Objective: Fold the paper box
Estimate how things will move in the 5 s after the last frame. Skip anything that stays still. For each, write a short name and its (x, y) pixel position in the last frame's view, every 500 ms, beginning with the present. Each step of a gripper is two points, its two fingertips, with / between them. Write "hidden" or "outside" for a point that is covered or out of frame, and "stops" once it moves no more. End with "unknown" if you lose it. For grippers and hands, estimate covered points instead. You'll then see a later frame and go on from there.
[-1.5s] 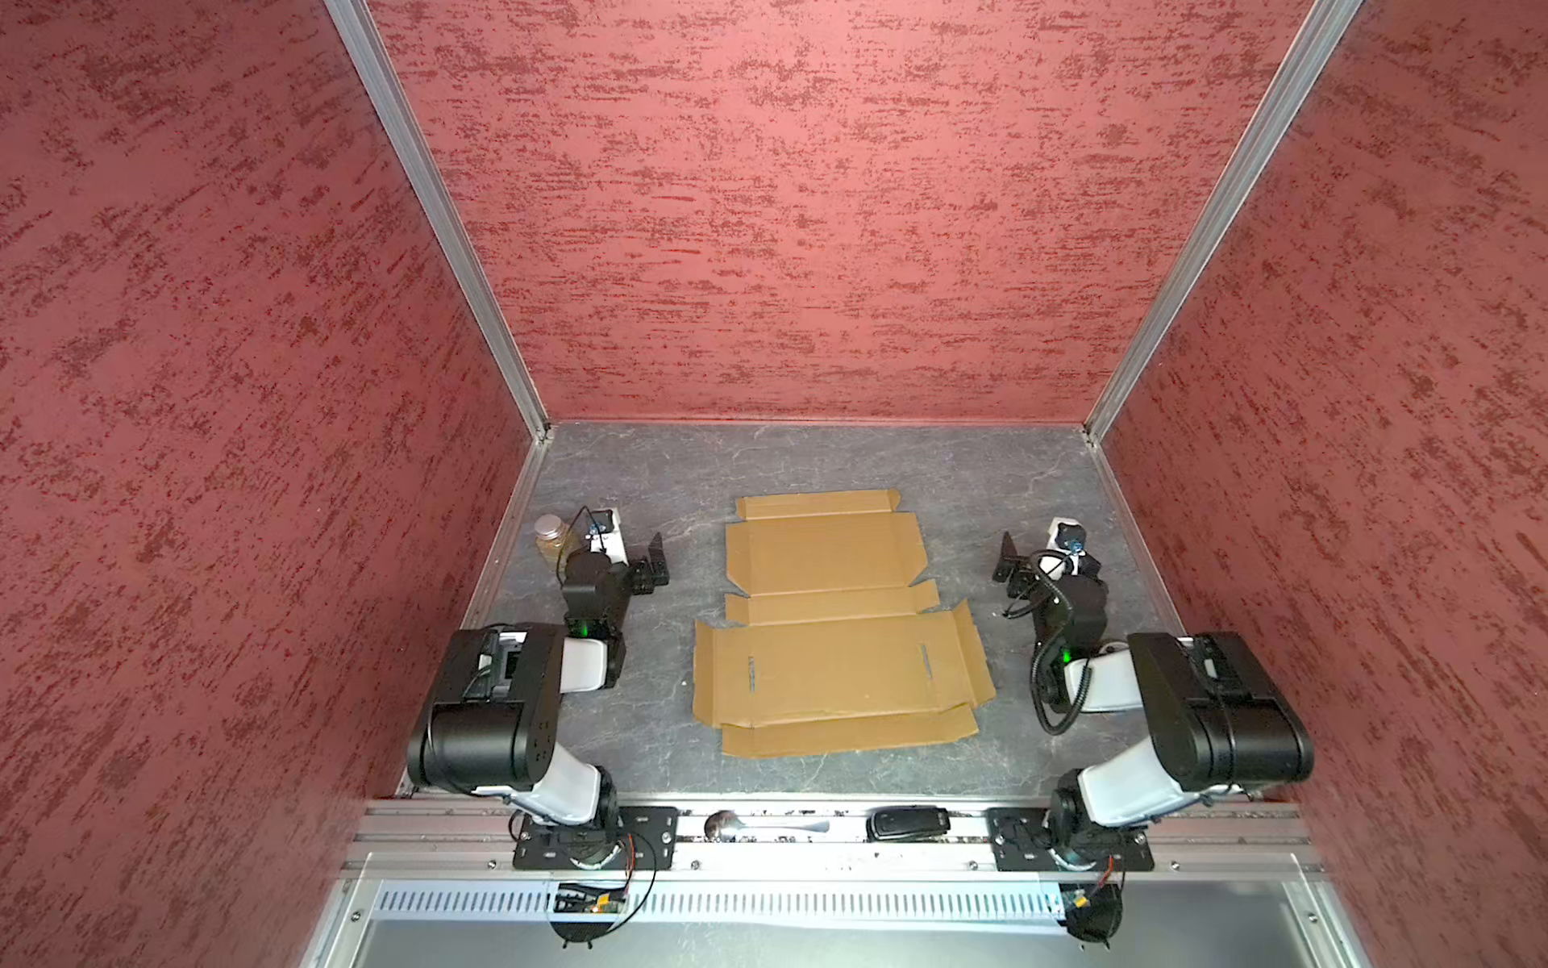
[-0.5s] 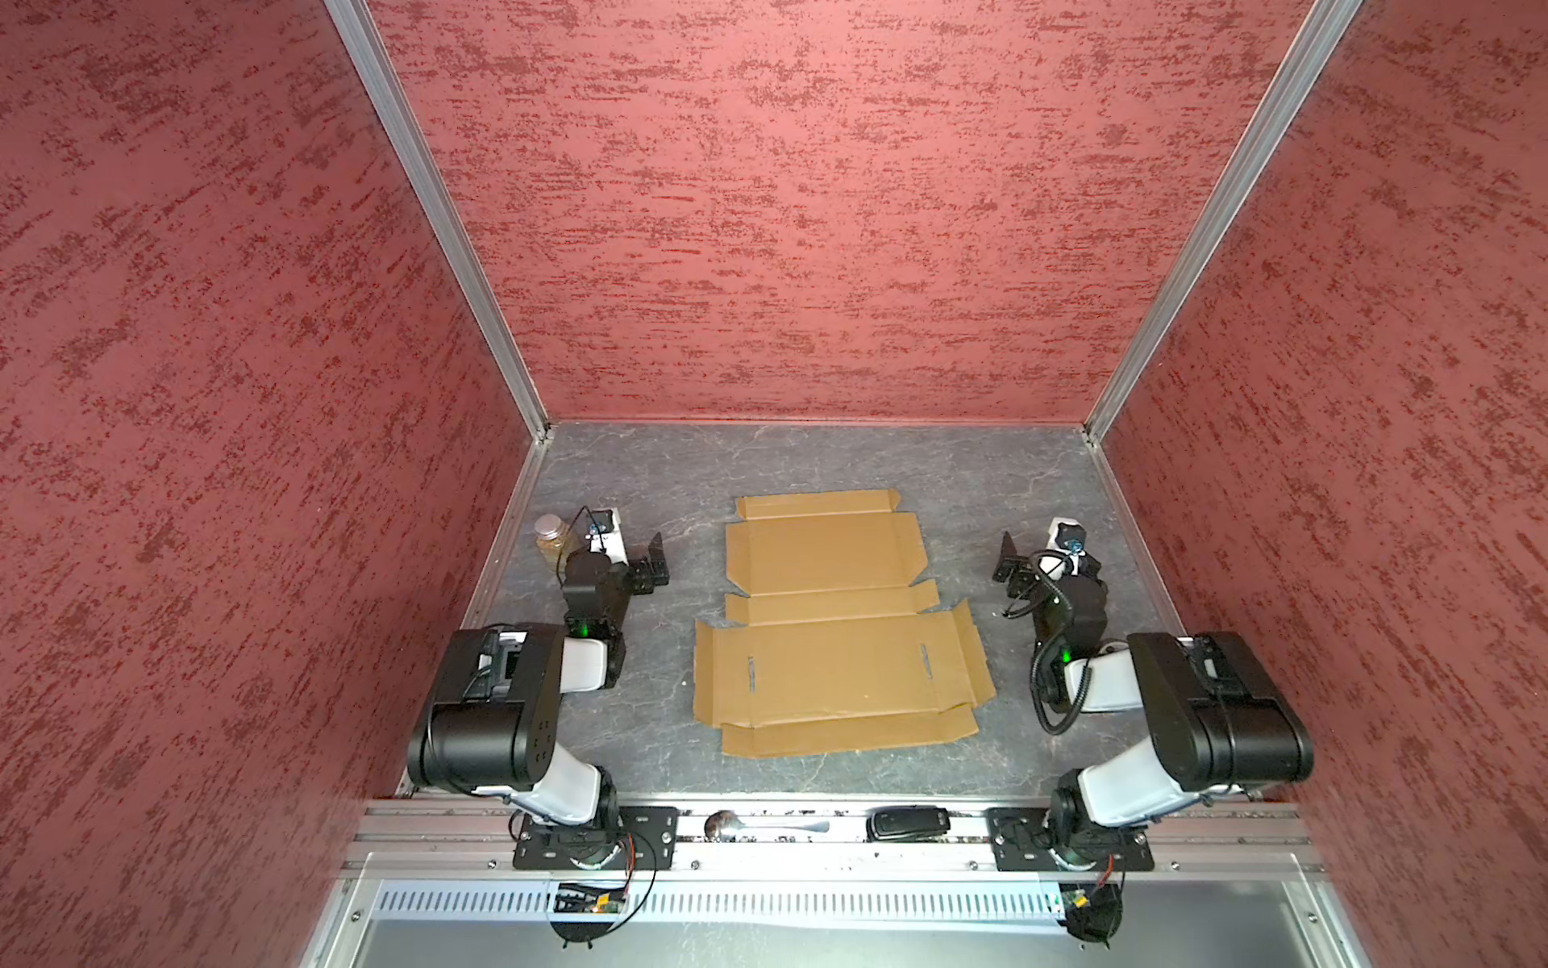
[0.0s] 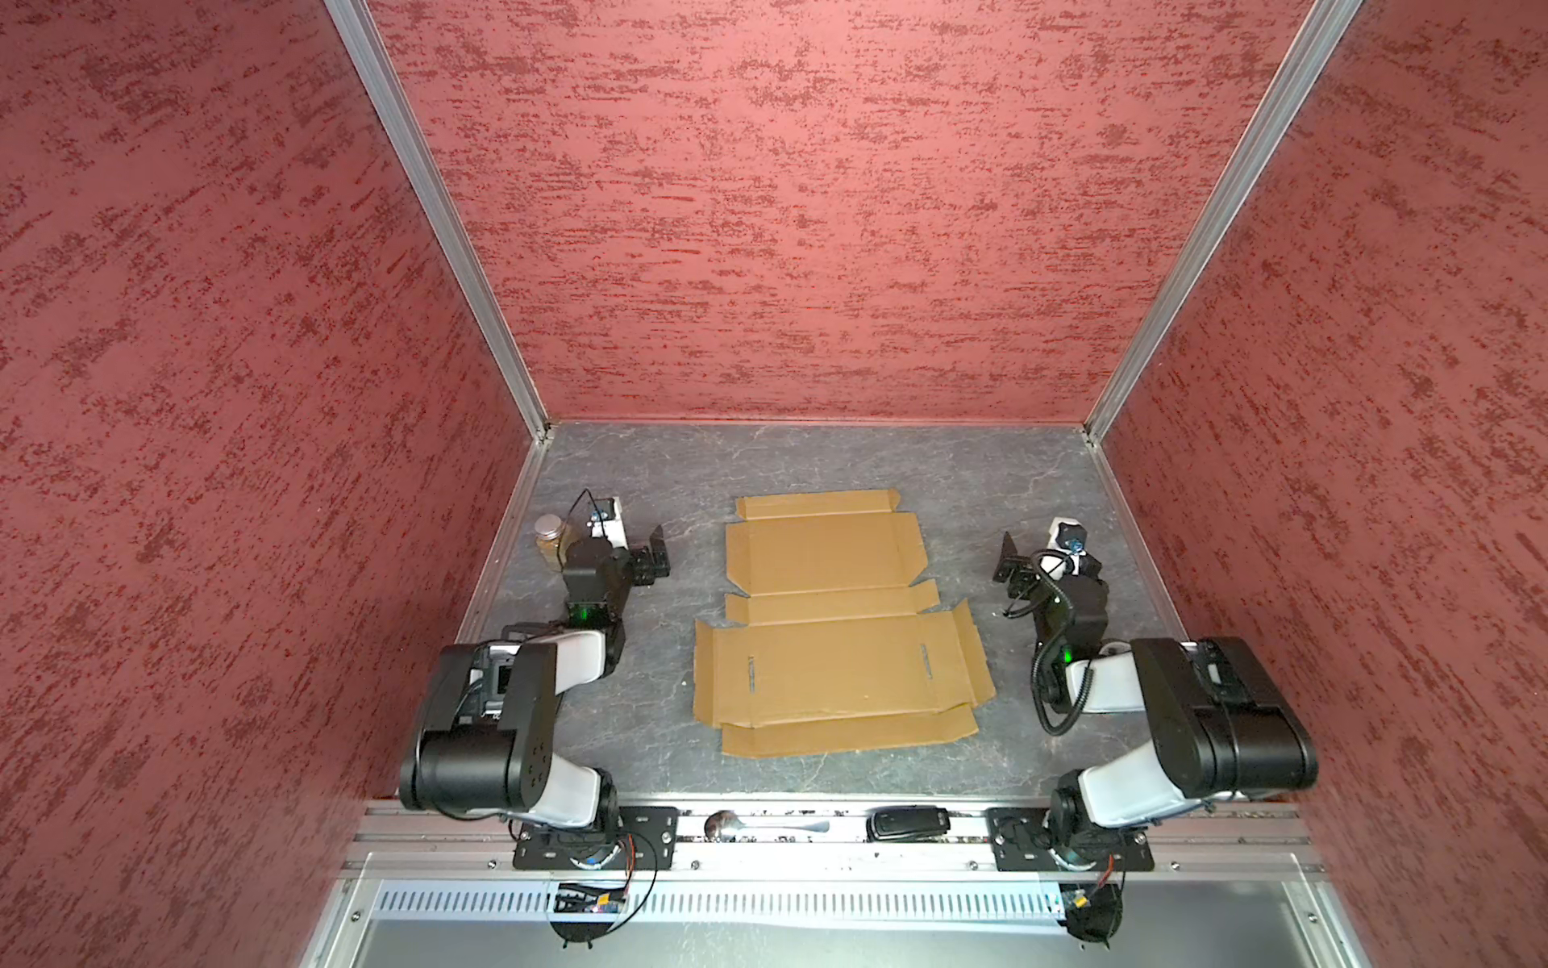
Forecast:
brown cardboard box blank: (839, 629) (839, 629) (839, 629) (839, 629) (839, 629) (839, 629) (839, 629) (839, 625) (845, 613) (851, 586) (855, 567)
robot's left gripper: (603, 533)/(659, 529) (603, 483)/(655, 465) (677, 482)/(731, 479) (717, 530)/(764, 531) (723, 553)/(756, 551) (727, 553)/(750, 548) (736, 549)/(748, 546) (742, 546)/(742, 546) (742, 544)/(743, 543) (742, 536)/(743, 536) (743, 556)/(744, 552)
robot's right gripper: (1011, 534)/(1070, 543) (1022, 493)/(1077, 514) (976, 536)/(1018, 549) (938, 560)/(964, 566) (919, 553)/(941, 557) (909, 544)/(930, 548) (901, 543)/(922, 547) (899, 543)/(920, 547) (899, 538)/(920, 542) (911, 514)/(935, 521) (948, 522)/(972, 535)

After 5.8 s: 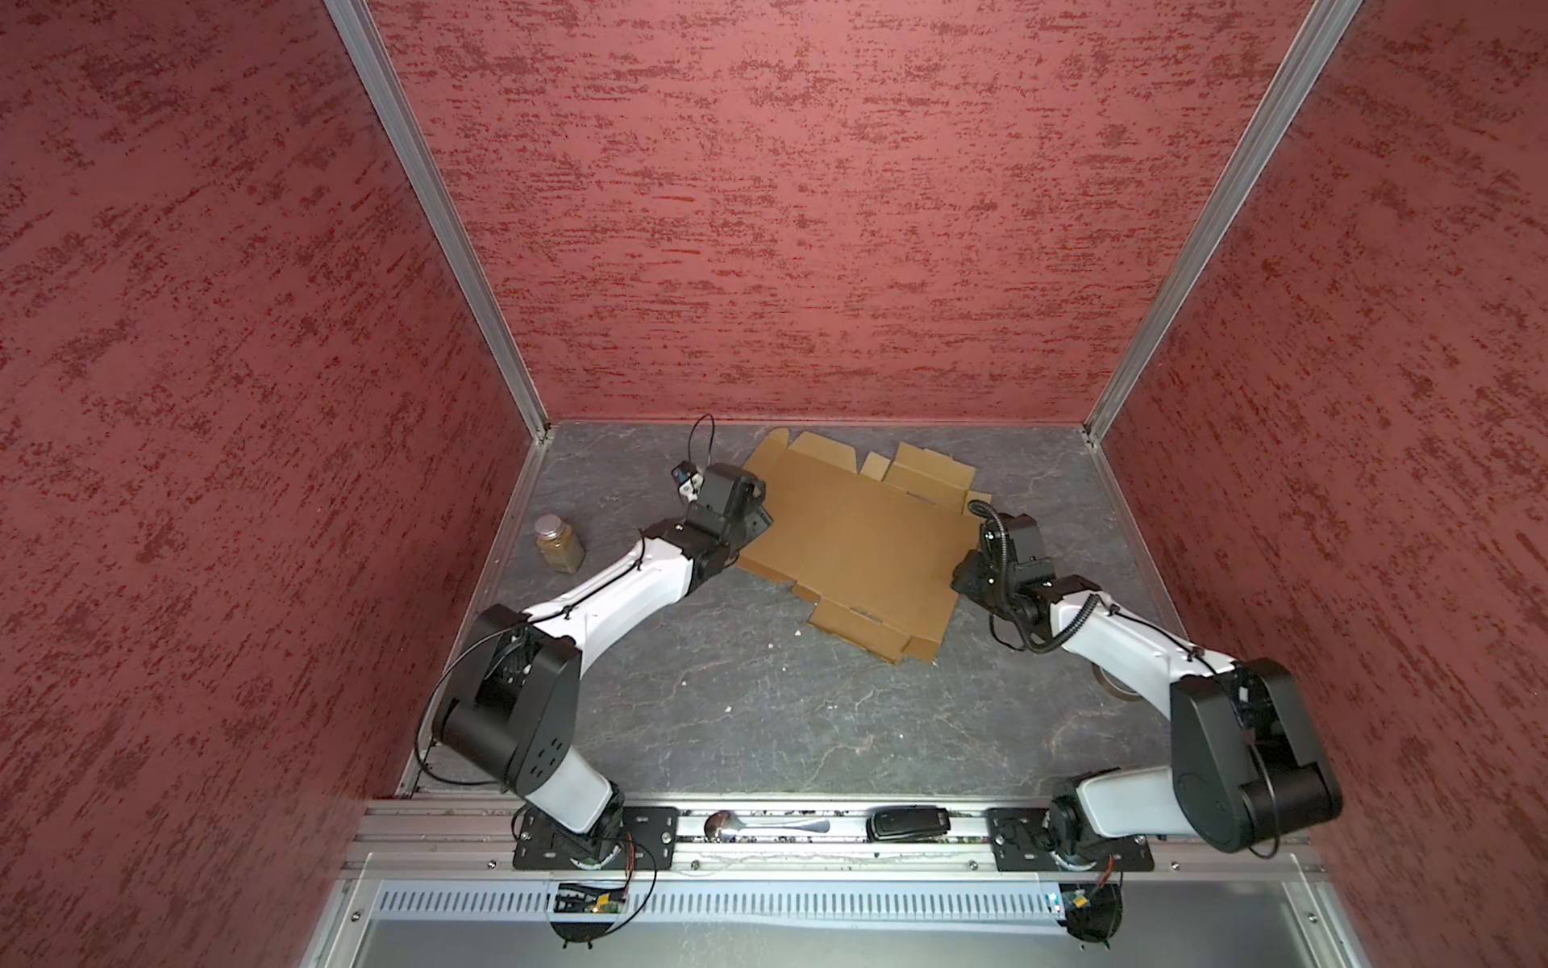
brown cardboard box blank: (861, 537) (861, 537) (861, 537) (861, 537) (857, 537) (856, 537) (845, 528) (830, 518) (837, 532) (830, 547) (819, 555)
robot's left gripper: (727, 530)/(757, 507) (792, 517)/(803, 515) (783, 541)/(791, 539) (781, 542)/(789, 540) (779, 548)/(785, 546) (778, 555)/(785, 553) (769, 557)/(785, 552) (744, 487)/(776, 481) (752, 448)/(790, 454) (760, 455)/(793, 462) (761, 442)/(791, 448)
robot's right gripper: (957, 571)/(985, 587) (953, 584)/(980, 603) (946, 587)/(971, 605) (937, 583)/(957, 600) (933, 573)/(946, 583) (936, 580)/(942, 585) (938, 575)/(940, 575) (936, 533)/(937, 534) (947, 527)/(948, 527) (933, 520)/(933, 519) (911, 512)/(911, 511)

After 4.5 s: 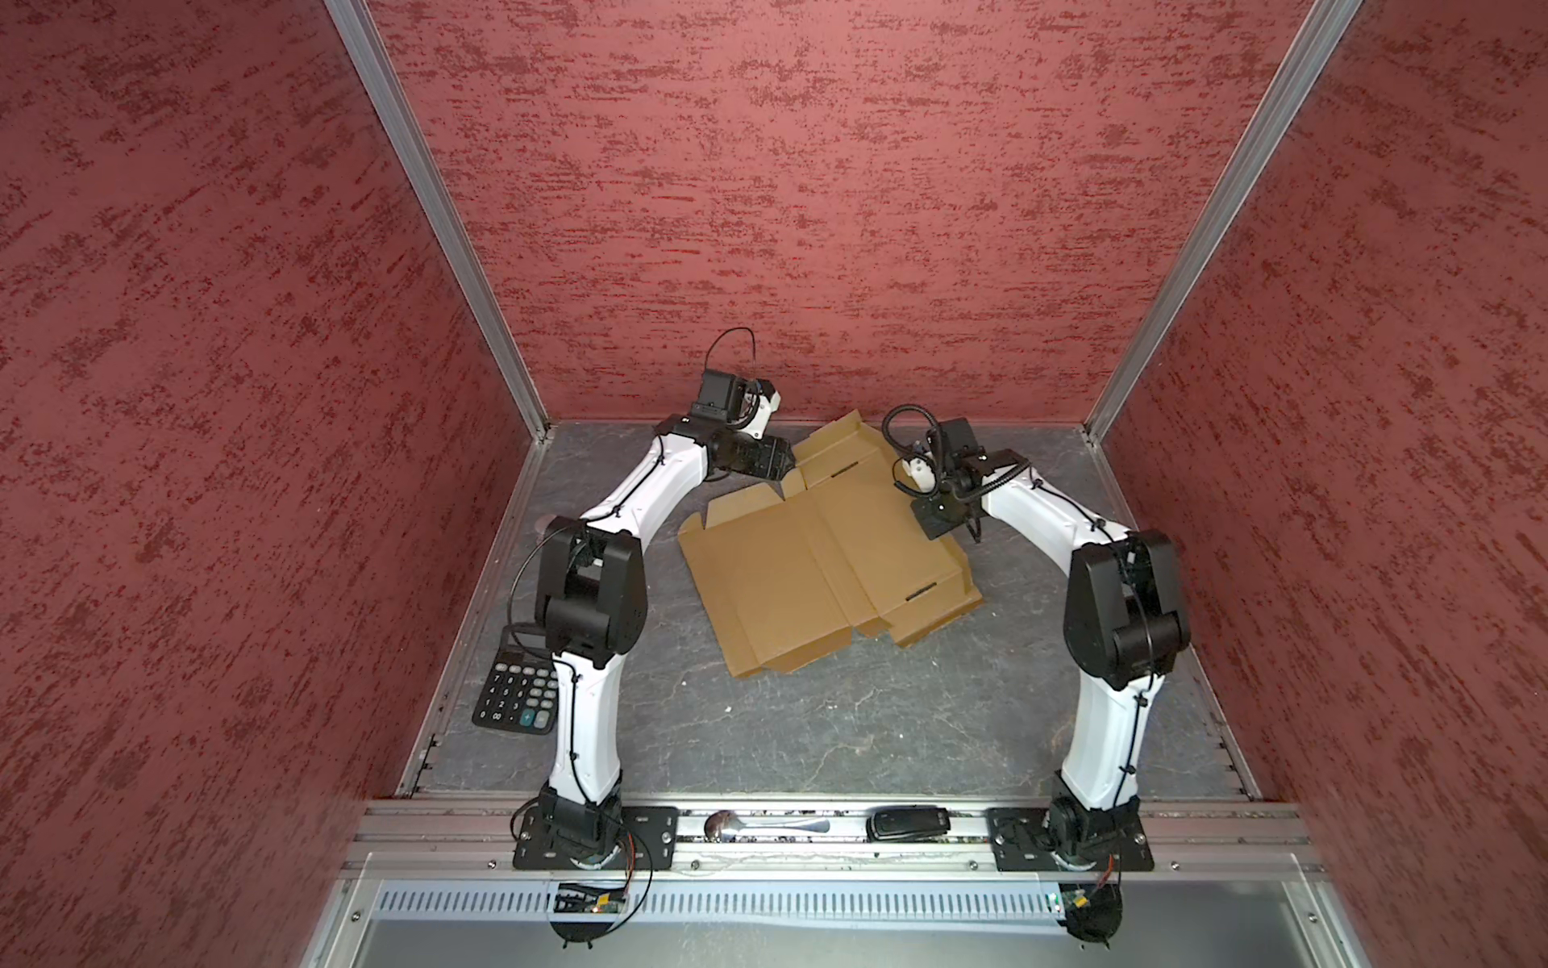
brown cardboard box blank: (830, 547) (819, 555) (809, 563) (798, 571) (804, 579) (809, 587) stops
robot's left gripper: (760, 455)/(793, 462) (761, 442)/(791, 448) (761, 445)/(786, 451) (763, 454)/(775, 456) (754, 464)/(759, 464) (733, 473)/(737, 473) (719, 498)/(724, 497) (710, 502)/(715, 499) (695, 497)/(715, 489) (702, 503)/(717, 501) (705, 506)/(715, 505)
robot's right gripper: (933, 520)/(933, 519) (911, 512)/(911, 511) (894, 515)/(894, 514) (892, 512)/(892, 511) (887, 511)/(896, 504) (888, 496)/(908, 486) (888, 494)/(911, 490) (887, 489)/(910, 491) (879, 503)/(901, 507) (869, 515)/(889, 523) (861, 514)/(880, 522)

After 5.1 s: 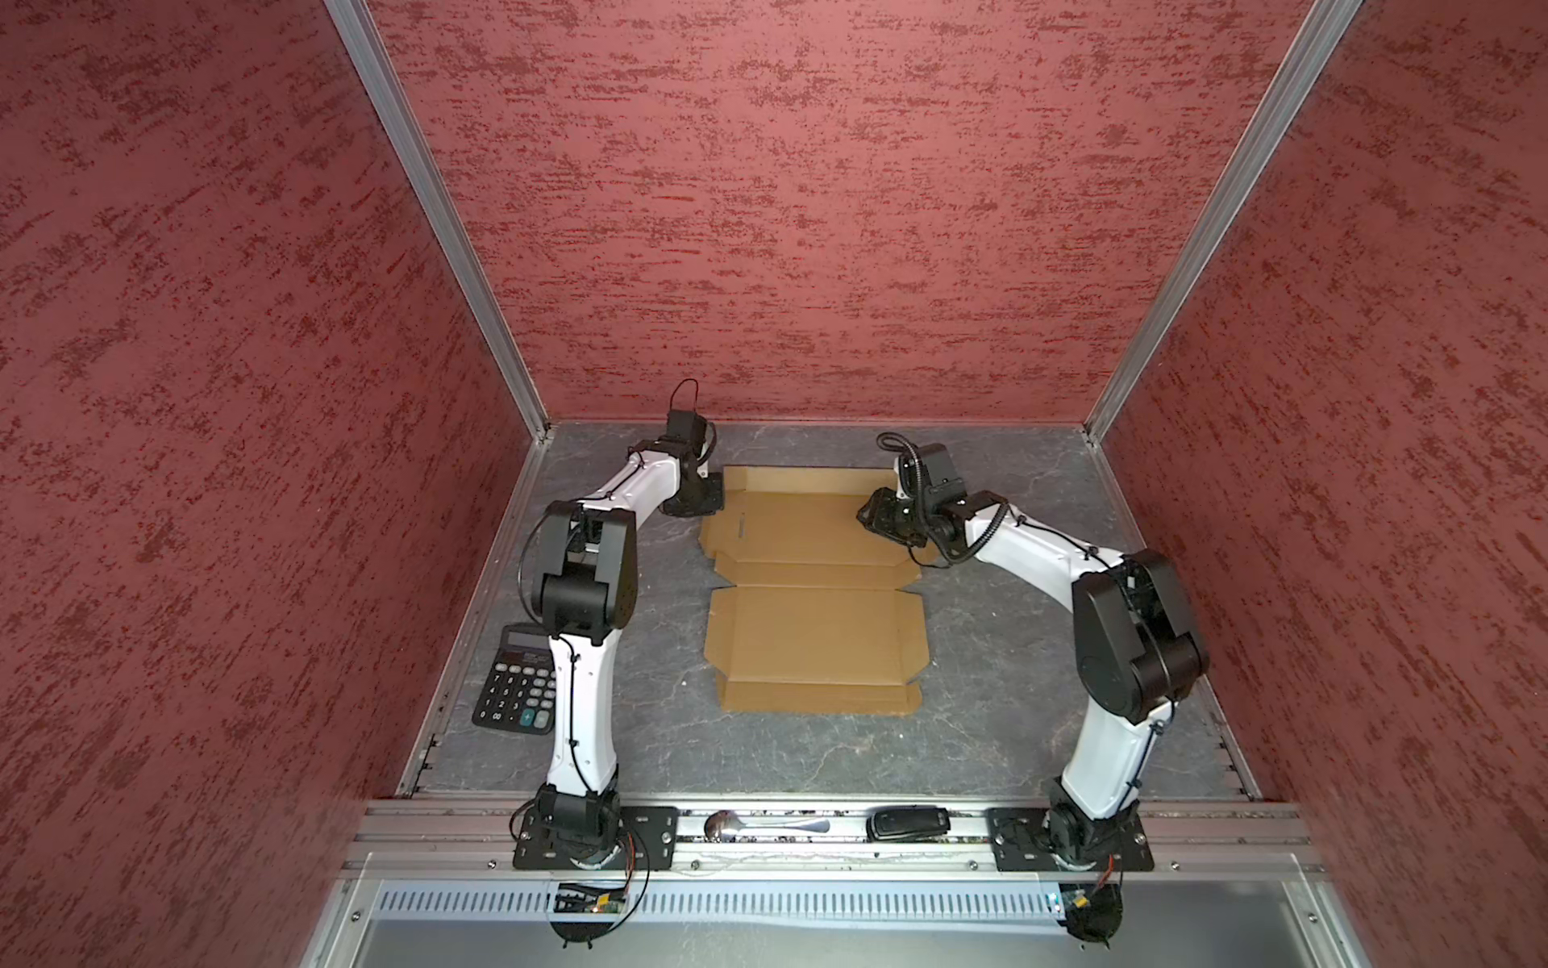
robot's right gripper: (860, 514)/(879, 523) (857, 515)/(875, 524) (853, 493)/(869, 507) (847, 473)/(861, 495) (838, 449)/(850, 478) (831, 442)/(842, 472) (831, 439)/(841, 469) (831, 431)/(840, 462) (831, 436)/(836, 458) (832, 445)/(835, 455) (835, 457)/(836, 461)

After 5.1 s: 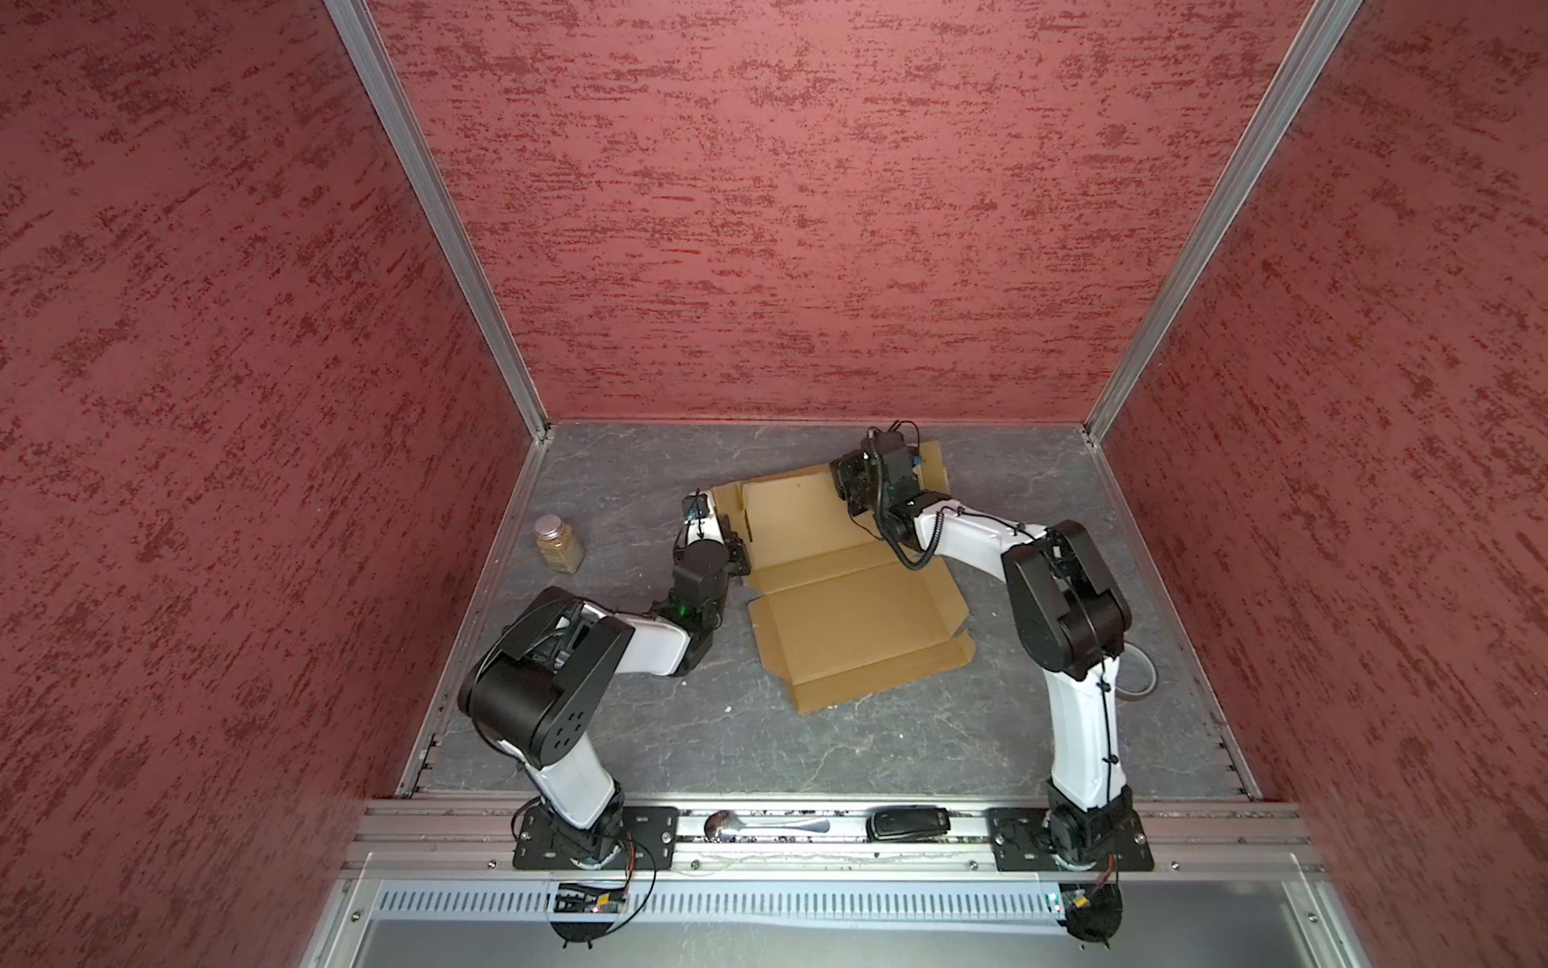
robot's left gripper: (719, 520)/(727, 519) (710, 525)/(731, 522) (695, 512)/(726, 507) (686, 533)/(719, 528) (679, 559)/(713, 554) (691, 568)/(722, 563) (707, 551)/(735, 548) (723, 553)/(749, 552) (737, 550)/(762, 551) (750, 552)/(775, 555) (762, 550)/(784, 553)

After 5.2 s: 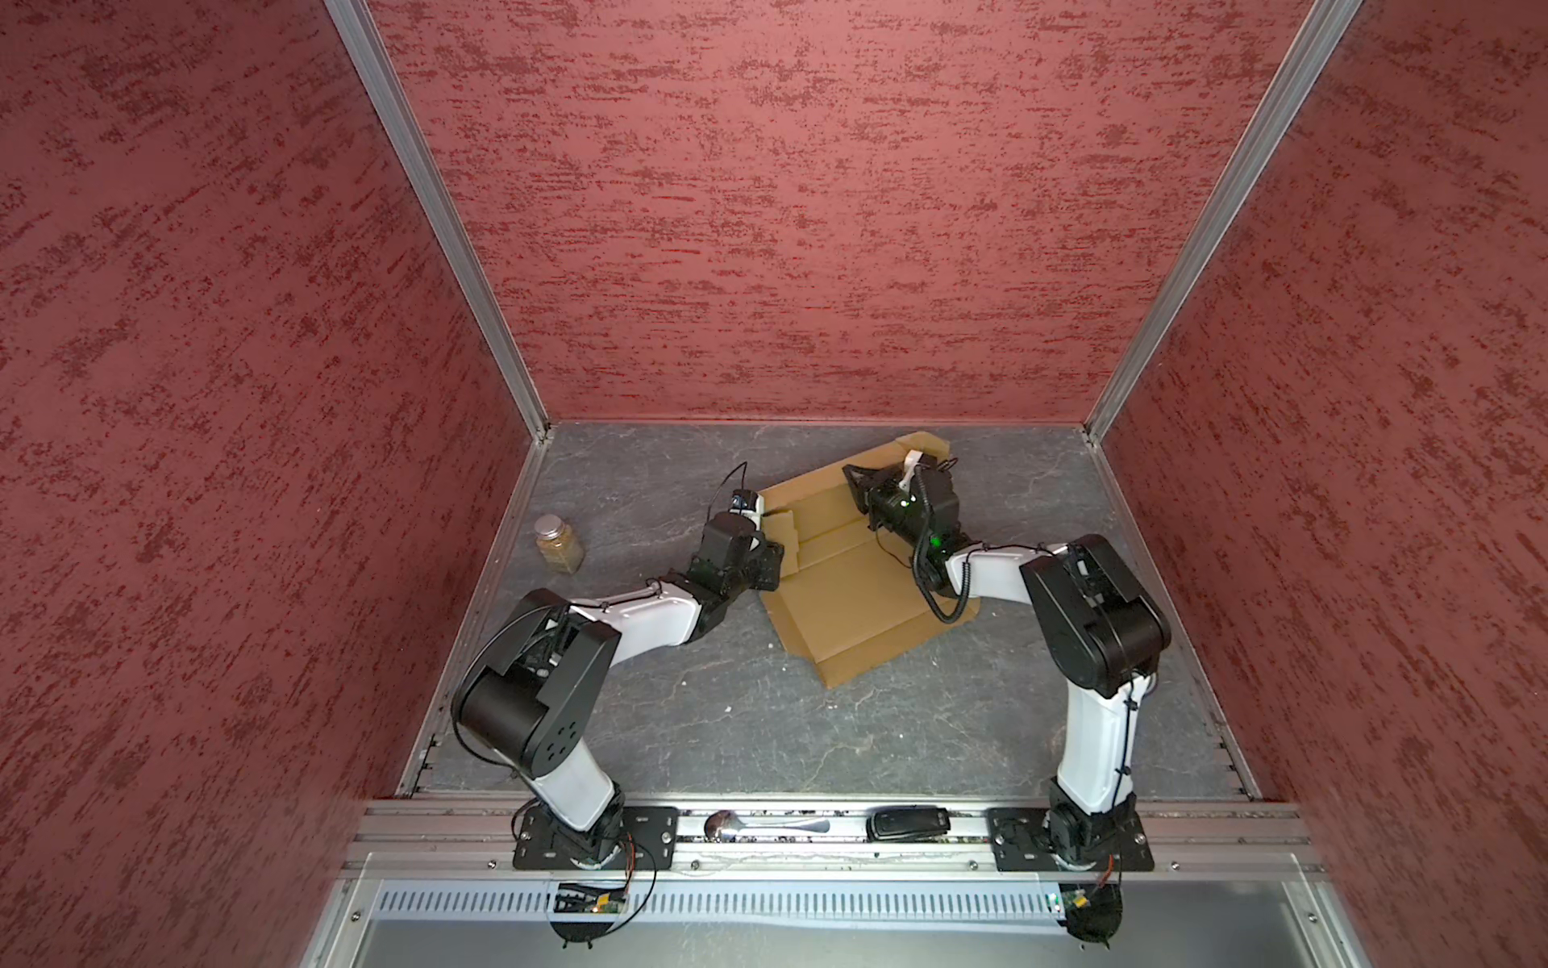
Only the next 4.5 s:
robot's left gripper: (761, 548)/(783, 550) (759, 541)/(781, 542) (761, 538)/(772, 537) (759, 538)/(762, 538) (754, 537)/(755, 537) (757, 523)/(759, 524) (777, 511)/(778, 512) stops
robot's right gripper: (848, 467)/(848, 468) (849, 468)/(849, 468) (851, 467)/(851, 468) (851, 467)/(851, 471) (848, 469)/(849, 482) (862, 479)/(864, 500) (894, 460)/(904, 481) (909, 466)/(923, 484) (907, 472)/(917, 480) (857, 457)/(861, 460)

